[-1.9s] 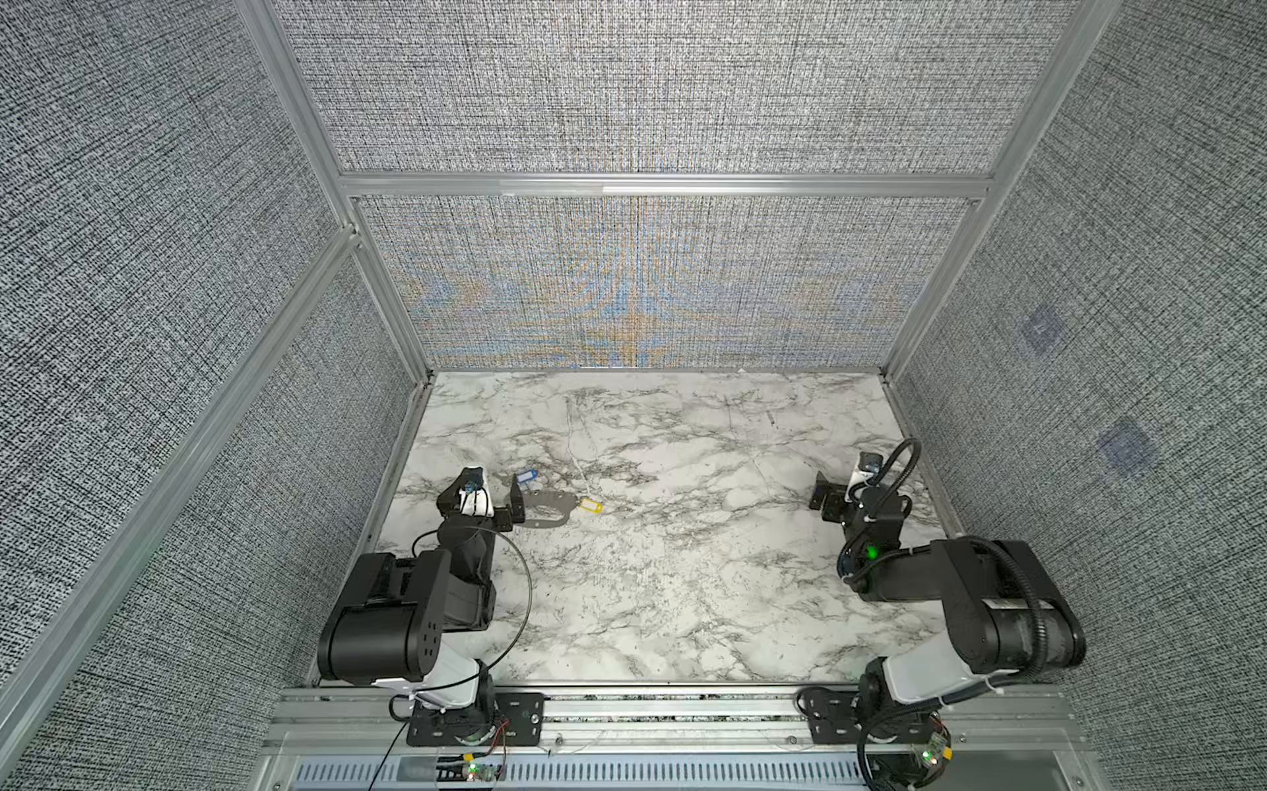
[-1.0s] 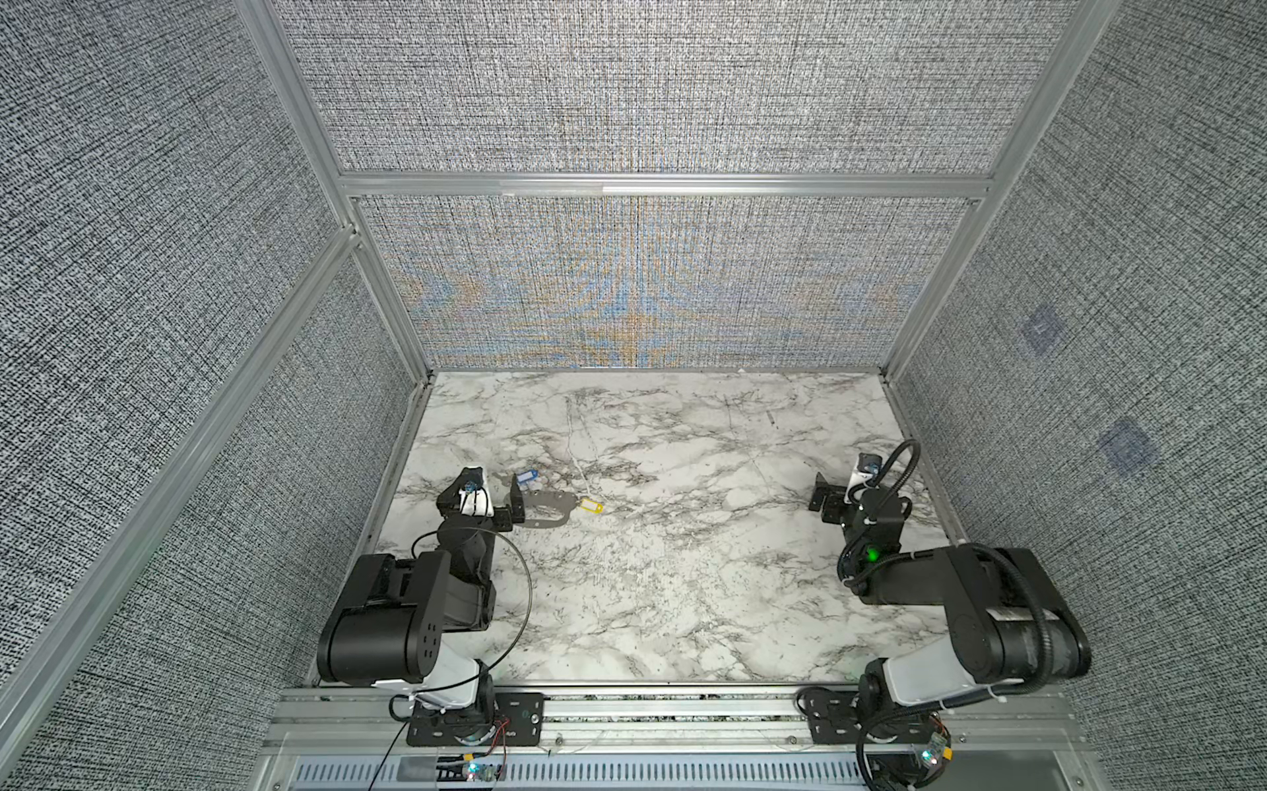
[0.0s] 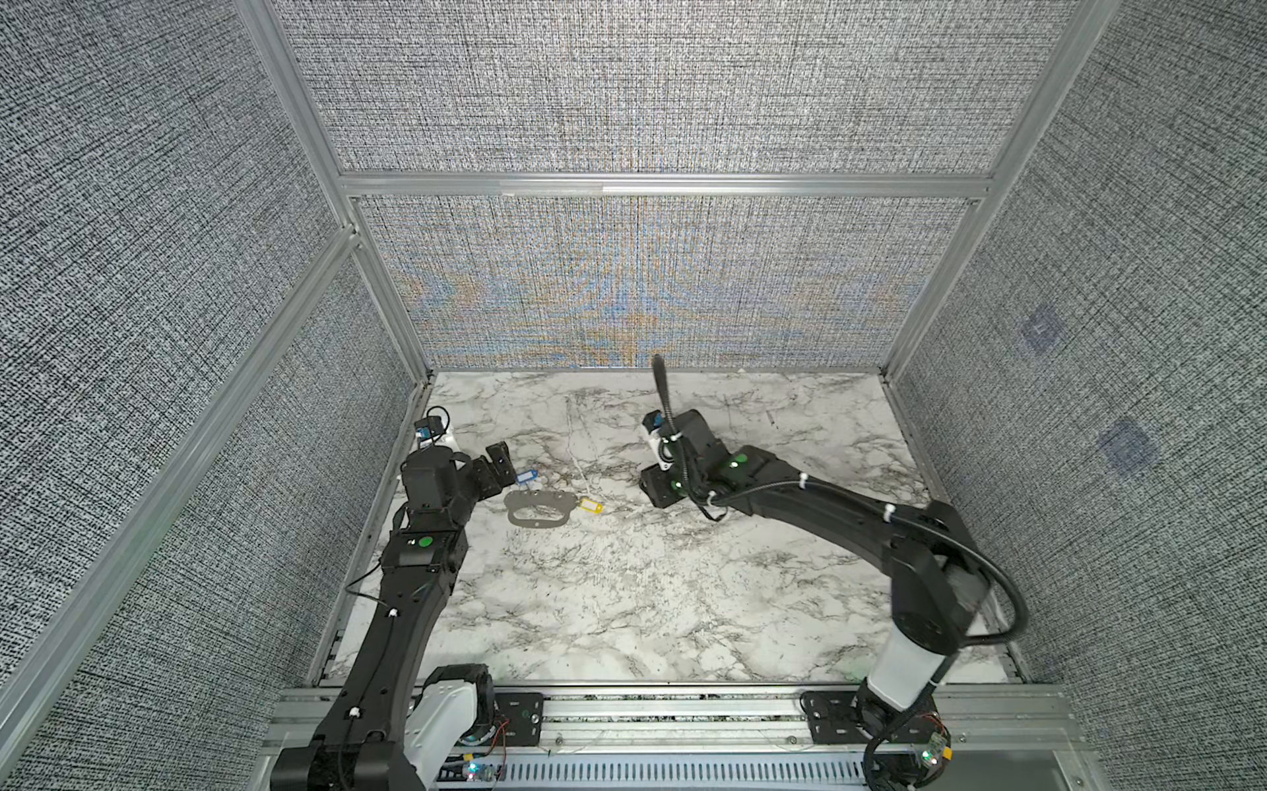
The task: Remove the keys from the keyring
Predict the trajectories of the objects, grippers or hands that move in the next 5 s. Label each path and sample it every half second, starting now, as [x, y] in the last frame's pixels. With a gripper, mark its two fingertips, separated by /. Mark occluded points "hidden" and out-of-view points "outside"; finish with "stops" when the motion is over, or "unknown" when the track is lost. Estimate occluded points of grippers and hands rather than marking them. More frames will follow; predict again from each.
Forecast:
gray metal keyring plate: [541, 508] [541, 508] [541, 508] [541, 508] [541, 508] [541, 508] [544, 506] [558, 502] [600, 490] [635, 481] [647, 492]
key with blue tag: [527, 479] [527, 479] [527, 479] [527, 479] [527, 479] [527, 479] [527, 479] [536, 481] [593, 493] [648, 510] [655, 525]
key with yellow tag: [592, 506] [592, 506] [592, 506] [592, 506] [592, 506] [592, 506] [592, 505] [598, 495] [621, 473] [641, 461] [650, 466]
robot's left gripper: [457, 463]/[503, 446] [471, 496]/[500, 474] [476, 504]/[503, 481] [478, 505]/[504, 482] [477, 507]/[504, 484] [477, 508]/[503, 485] [477, 509]/[504, 485] [476, 489]/[503, 468] [476, 466]/[504, 454] [502, 446]/[530, 446] [548, 457]/[571, 475]
robot's right gripper: [642, 483]/[664, 473] [586, 492]/[600, 484] [576, 493]/[587, 486] [571, 491]/[580, 486] [574, 492]/[581, 488] [574, 494]/[581, 490] [578, 492]/[578, 492] [586, 482]/[587, 481] [604, 462]/[604, 461] [629, 452]/[629, 452] [636, 460]/[637, 459]

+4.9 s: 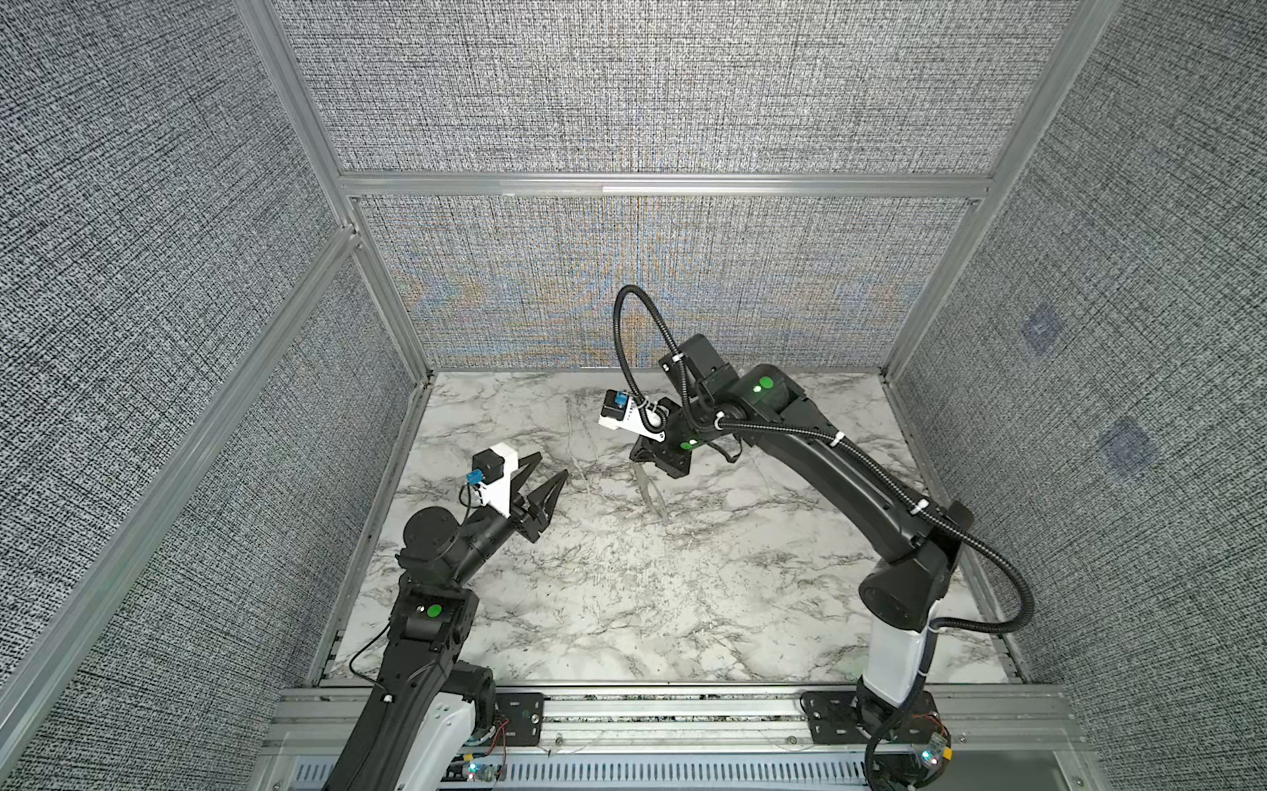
gray metal keyring plate: [645, 488] [655, 506] [665, 515] [663, 519] stops
key with yellow tag: [647, 463] [658, 478] [679, 487] [700, 503] [713, 520] [717, 526] [719, 528] [717, 526] [715, 518] [713, 512] [719, 524]
robot's left gripper: [541, 455]/[565, 471] [575, 476]/[594, 497] [581, 484]/[598, 503] [586, 487]/[602, 506] [592, 490]/[608, 509] stops
robot's right gripper: [634, 456]/[635, 455] [647, 474]/[647, 473] [670, 484]/[671, 483] [695, 495]/[696, 495] [697, 510]/[700, 509] [702, 498]/[711, 494] [709, 519]/[717, 516] [700, 536]/[713, 534] [701, 523]/[722, 521] [696, 493]/[717, 489] [707, 531]/[719, 531]

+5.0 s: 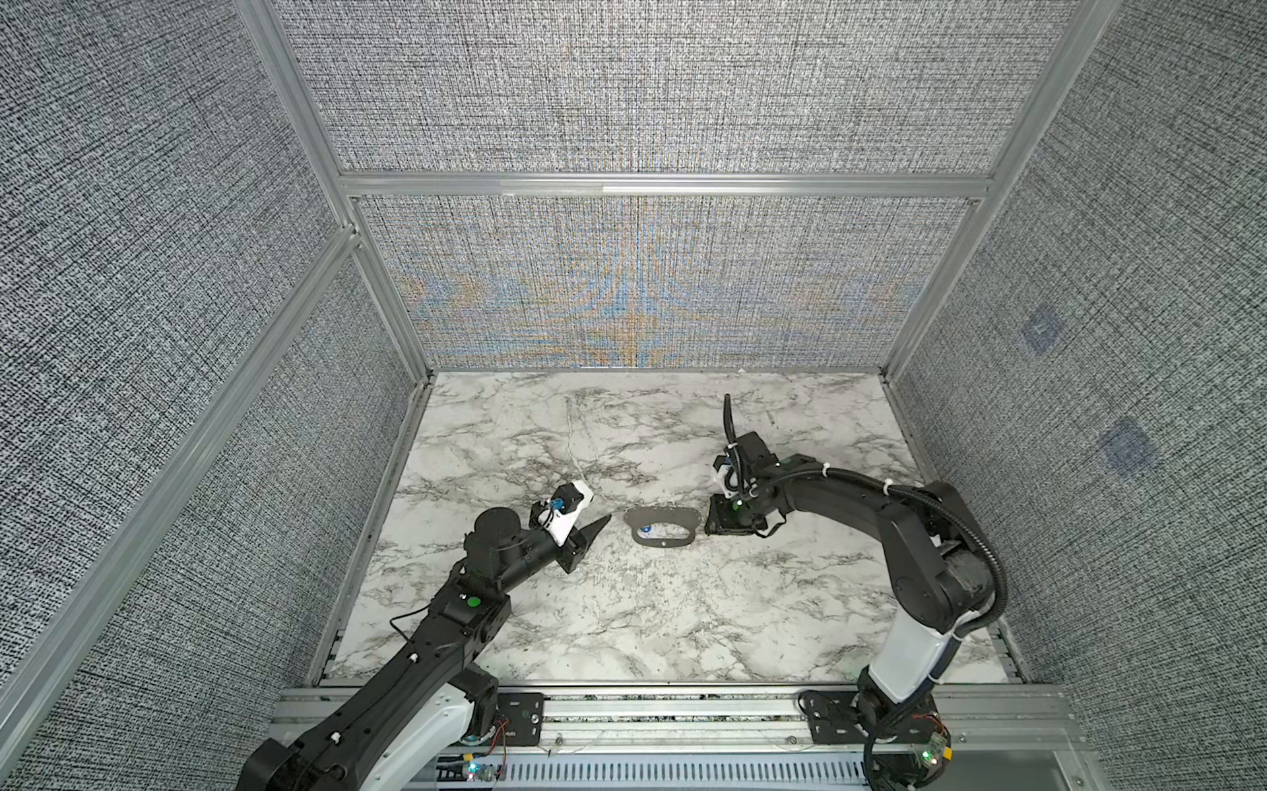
key with blue tag: [651, 528] [651, 528] [651, 528] [650, 528] [675, 529] [701, 531] [673, 539] [638, 556] [652, 556] stops
key with yellow tag: [719, 524] [717, 524] [717, 523] [714, 519] [705, 511] [696, 501] [684, 494] [670, 494] [674, 503] stops
robot's left gripper: [594, 499]/[609, 517] [593, 500]/[609, 517] [592, 499]/[608, 517] [592, 499]/[608, 517] [591, 481]/[608, 500] [586, 479]/[604, 498] [595, 493]/[611, 512] [604, 495]/[620, 514] [625, 501]/[634, 516] [645, 498]/[650, 512] [650, 497]/[654, 508]
robot's right gripper: [707, 531]/[719, 531] [703, 527]/[712, 527] [703, 524]/[707, 525] [704, 518]/[705, 518] [696, 486]/[697, 485] [686, 488]/[686, 487] [675, 479]/[675, 478] [667, 482]/[668, 482] [668, 495]/[668, 494] [669, 504]/[669, 504] [666, 508]/[666, 507]

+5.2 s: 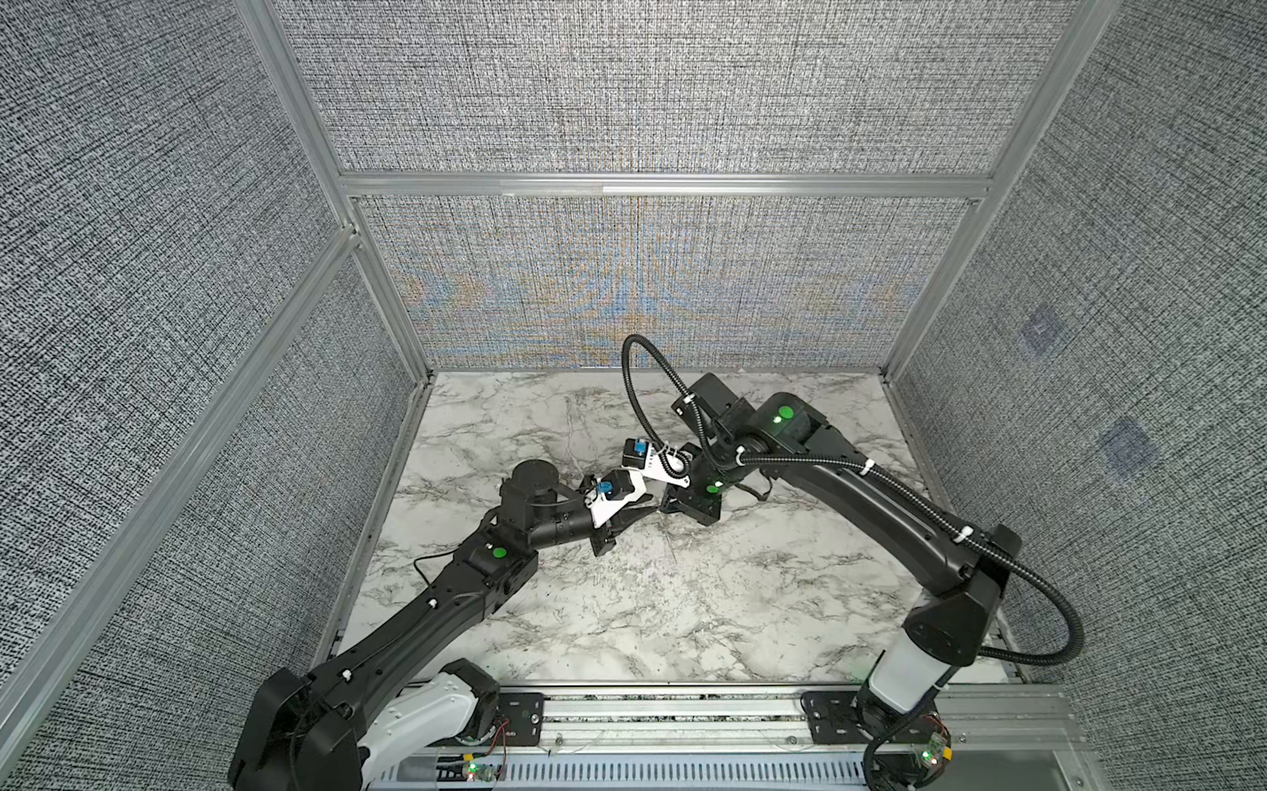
robot's left gripper: [652, 498]/[656, 507] [657, 500]/[659, 505] [662, 508]/[662, 509] [663, 509]/[664, 513] [664, 510]/[665, 512] [666, 511]/[666, 511] [662, 508]/[662, 508] [664, 515]/[664, 515] [666, 521]/[666, 521] [668, 520]/[668, 520] [644, 503]/[651, 526]
robot's right gripper: [665, 508]/[665, 507] [666, 505]/[666, 504] [670, 510]/[670, 510] [670, 511]/[671, 509] [670, 511]/[670, 510] [672, 512]/[673, 503] [687, 508]/[692, 486] [680, 521]/[683, 504] [676, 522]/[677, 512] [677, 519]/[677, 518] [674, 524]/[674, 523]

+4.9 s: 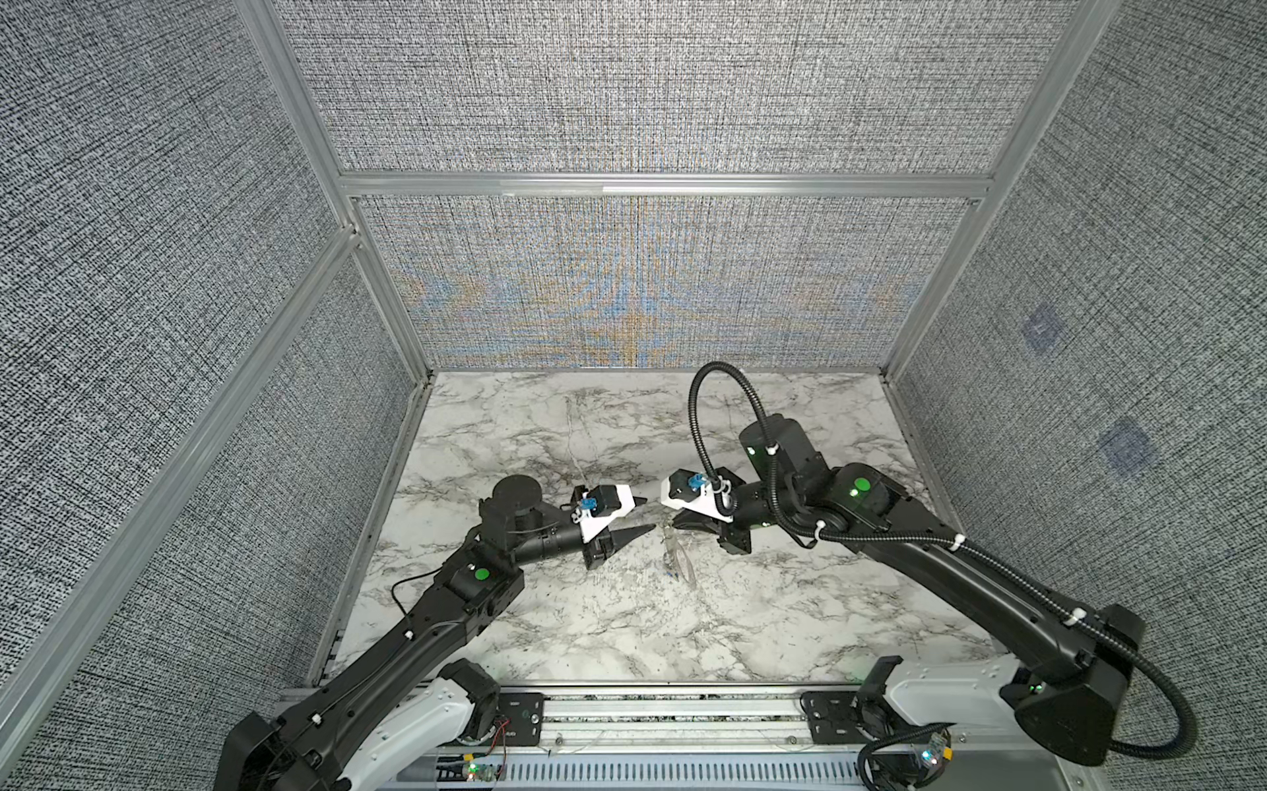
gray metal keyring plate: [675, 552] [667, 556] [661, 556] [664, 527] [672, 522] [667, 517] [666, 514] [664, 513] [662, 511] [668, 526] [673, 531]
key with blue tag: [669, 564] [663, 564] [645, 564] [655, 547] [674, 540] [671, 534] [666, 534] [664, 534] [659, 534] [685, 545] [688, 559]
key with yellow tag: [669, 522] [667, 526] [665, 528] [675, 510] [684, 505] [685, 502] [690, 507] [685, 508] [679, 510] [684, 519] [693, 530]
robot's left gripper: [646, 502]/[654, 524] [640, 513]/[647, 534] [641, 504]/[649, 524] [636, 496]/[648, 518] [648, 497]/[659, 522] [661, 499]/[673, 524] [654, 488]/[664, 503] [663, 499]/[663, 500] [660, 502]/[660, 502] [654, 501]/[660, 511] [648, 500]/[658, 516]
robot's right gripper: [675, 523]/[675, 522] [673, 526]/[673, 525] [672, 524]/[672, 523] [680, 501]/[681, 501] [686, 494]/[687, 494] [683, 485]/[684, 485] [683, 490]/[684, 489] [685, 490]/[685, 490] [686, 497]/[686, 497] [691, 507]/[692, 506] [691, 512]/[691, 512]

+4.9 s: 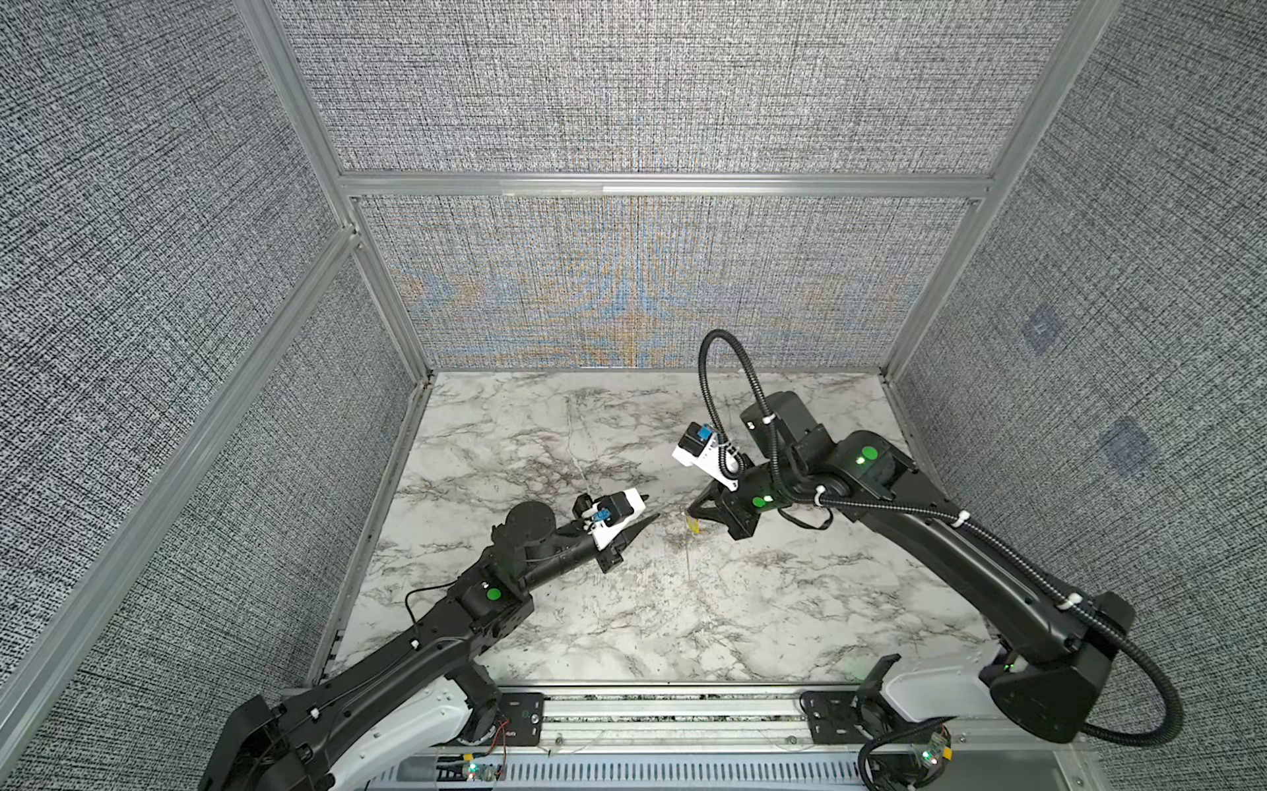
gray metal keyring plate: [671, 526] [677, 544] [681, 554] [683, 552] [686, 552] [690, 548] [686, 551] [696, 550] [691, 553] [691, 552] [687, 540]
robot's left gripper: [648, 498]/[658, 514] [656, 507]/[663, 524] [672, 508]/[676, 523] [681, 517]/[682, 524] [687, 519]/[687, 520] [684, 516]/[684, 516] [685, 513]/[685, 513] [687, 517]/[687, 517] [688, 519]/[688, 519] [687, 517]/[687, 517] [681, 507]/[683, 512]

